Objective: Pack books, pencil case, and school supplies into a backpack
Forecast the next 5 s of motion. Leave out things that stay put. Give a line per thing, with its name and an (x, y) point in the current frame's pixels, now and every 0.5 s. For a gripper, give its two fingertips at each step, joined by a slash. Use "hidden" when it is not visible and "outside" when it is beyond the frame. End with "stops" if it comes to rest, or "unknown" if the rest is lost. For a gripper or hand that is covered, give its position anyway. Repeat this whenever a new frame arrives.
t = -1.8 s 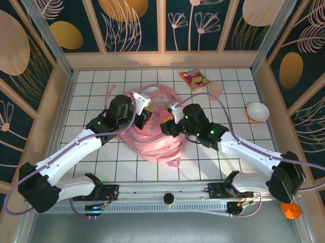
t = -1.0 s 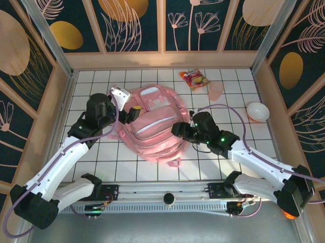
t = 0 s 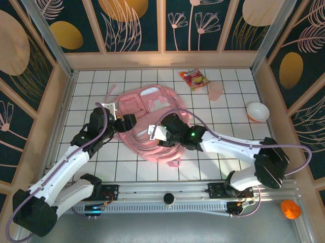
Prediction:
robot's left gripper: (121, 119)/(134, 117) (125, 118)/(136, 118) (129, 120)/(136, 132) (140, 133)/(144, 144) (145, 139)/(146, 139) (144, 136)/(145, 136) (145, 138)/(145, 138) (146, 139)/(146, 140) (152, 143)/(152, 143) (156, 139)/(160, 145) (148, 125)/(154, 139)
robot's right gripper: (159, 138)/(160, 126) (158, 130)/(158, 129) (167, 122)/(167, 121) (166, 123)/(166, 122) (167, 123)/(167, 122) (170, 125)/(177, 117) (169, 130)/(175, 132) (168, 129)/(168, 129) (164, 124)/(164, 124) (164, 120)/(164, 120) (172, 122)/(175, 122)

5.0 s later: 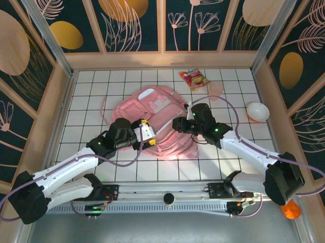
robot's left gripper: (148, 125)/(154, 139) (149, 130)/(150, 144) (155, 141)/(155, 141) (159, 143)/(160, 143) (160, 142)/(161, 142) (160, 139)/(161, 141) (161, 127)/(163, 141) (161, 134)/(161, 134) (159, 134)/(159, 134) (135, 121)/(146, 127) (124, 129)/(130, 127)
robot's right gripper: (172, 122)/(175, 122) (176, 122)/(179, 122) (174, 129)/(177, 128) (165, 148)/(171, 146) (168, 148)/(174, 144) (171, 145)/(172, 145) (171, 142)/(171, 142) (176, 135)/(176, 135) (186, 124)/(186, 124) (184, 131)/(184, 131) (176, 139)/(176, 139)

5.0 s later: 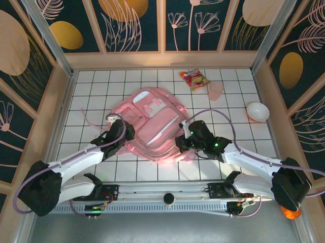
robot's left gripper: (124, 130)/(130, 128) (121, 112)/(132, 111) (146, 124)/(151, 133) (150, 135)/(153, 143) (150, 140)/(150, 140) (150, 141)/(150, 141) (151, 141)/(151, 141) (151, 140)/(151, 140) (153, 136)/(153, 136) (150, 130)/(155, 139) (158, 128)/(161, 136)
robot's right gripper: (175, 139)/(175, 139) (160, 148)/(160, 148) (159, 145)/(159, 145) (159, 144)/(159, 144) (178, 126)/(178, 126) (168, 138)/(171, 137) (158, 146)/(164, 143) (160, 142)/(160, 142) (169, 134)/(169, 134) (172, 135)/(172, 135) (170, 137)/(170, 137)

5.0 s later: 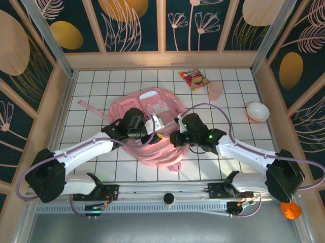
pink backpack: (150, 127) (150, 127) (150, 126) (150, 125) (150, 126) (150, 127) (149, 129) (147, 131) (147, 130) (149, 126) (158, 122)
robot's left gripper: (158, 128)/(161, 136) (160, 135)/(160, 135) (159, 133)/(161, 136) (162, 129)/(166, 138) (161, 132)/(162, 132) (158, 135)/(159, 136) (154, 140)/(154, 140) (154, 140)/(154, 140) (154, 140)/(154, 140) (152, 132)/(153, 135) (147, 118)/(157, 129)
robot's right gripper: (170, 137)/(170, 137) (171, 137)/(177, 136) (172, 136)/(175, 136) (173, 133)/(173, 133) (179, 128)/(179, 127) (187, 121)/(189, 120) (183, 127)/(187, 123) (174, 132)/(177, 126) (175, 128)/(175, 128) (181, 116)/(181, 116) (189, 115)/(195, 113)

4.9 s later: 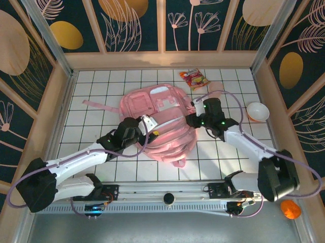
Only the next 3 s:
pink backpack: (158, 122) (158, 122) (159, 121) (163, 117) stops
robot's left gripper: (148, 121)/(156, 131) (138, 123)/(151, 126) (139, 135)/(150, 136) (120, 114)/(138, 113) (80, 125)/(99, 117) (84, 119)/(102, 114) (84, 112)/(102, 108)
robot's right gripper: (187, 116)/(192, 114) (179, 116)/(184, 114) (182, 126)/(183, 126) (183, 114)/(191, 114) (224, 104)/(243, 107) (222, 117)/(239, 118) (218, 109)/(235, 110)

